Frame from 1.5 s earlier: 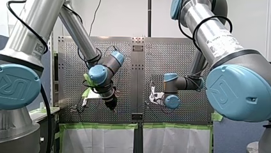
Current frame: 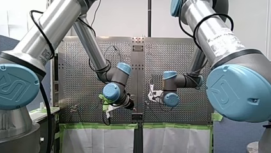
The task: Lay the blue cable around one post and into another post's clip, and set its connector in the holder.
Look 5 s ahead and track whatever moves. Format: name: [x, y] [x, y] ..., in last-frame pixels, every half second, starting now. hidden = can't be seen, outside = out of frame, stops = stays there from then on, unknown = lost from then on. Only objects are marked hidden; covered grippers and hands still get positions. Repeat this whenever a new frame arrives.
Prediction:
blue cable with connector: [126, 98] [127, 98] [127, 97] [128, 97] [129, 96] [129, 97] [129, 97] [129, 99] [129, 102] [130, 103] [130, 104]
robot's left gripper: [132, 106] [132, 103] [137, 110] [140, 101] [143, 98] [142, 98] [139, 98] [140, 102] [141, 111] [141, 112] [139, 110]
robot's right gripper: [162, 95] [161, 93] [160, 93] [159, 93] [159, 90] [159, 90] [161, 91] [163, 95] [167, 103] [170, 108] [170, 109]

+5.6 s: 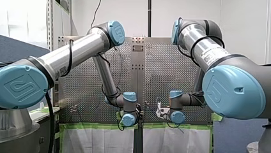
robot's right gripper: [170, 110] [170, 109] [172, 108] [174, 107] [175, 106] [176, 106] [178, 105] [180, 103] [181, 104] stops

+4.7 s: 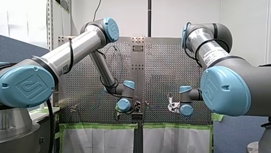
robot's left gripper: [139, 107] [137, 112] [137, 105] [138, 105] [138, 105] [138, 105] [135, 103] [127, 99] [120, 97] [119, 80] [111, 64]

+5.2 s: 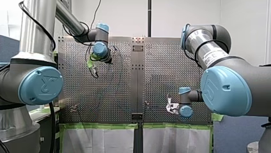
blue cable with connector: [131, 104] [131, 104] [131, 104] [131, 104] [131, 104] [131, 104] [134, 105] [137, 106] [140, 106] [143, 105] [147, 104]
robot's left gripper: [109, 60] [107, 49] [109, 42] [108, 51] [108, 51] [103, 51] [105, 53] [108, 52] stops
robot's right gripper: [179, 107] [179, 107] [179, 107] [179, 107] [179, 107] [180, 106] [184, 99] [186, 90] [188, 81] [191, 69] [196, 59]

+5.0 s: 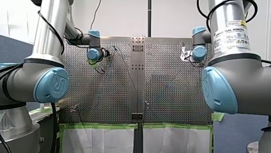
robot's right gripper: [196, 59] [205, 60] [206, 63] [205, 63] [202, 65] stops

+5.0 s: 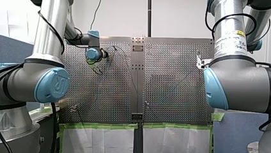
robot's left gripper: [106, 54] [107, 54] [107, 54] [107, 54] [107, 54] [107, 53] [107, 53] [107, 53] [108, 53] [112, 50] [110, 54]

